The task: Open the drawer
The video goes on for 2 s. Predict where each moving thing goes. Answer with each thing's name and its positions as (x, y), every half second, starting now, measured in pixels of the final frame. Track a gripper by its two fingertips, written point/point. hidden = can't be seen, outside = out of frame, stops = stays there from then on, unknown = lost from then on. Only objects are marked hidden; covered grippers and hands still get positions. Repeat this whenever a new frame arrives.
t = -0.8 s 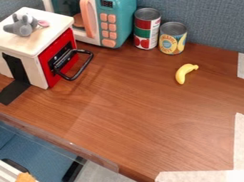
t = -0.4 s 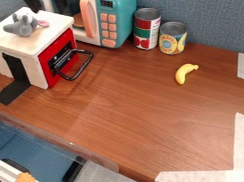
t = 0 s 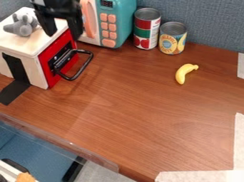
wooden drawer with red front: (40, 51) (40, 51) (40, 51) (41, 52) (55, 56)
black robot gripper: (51, 36)/(77, 40) (64, 68)/(87, 77) (74, 68)/(96, 79) (79, 74)/(92, 81) (91, 81)/(98, 84)

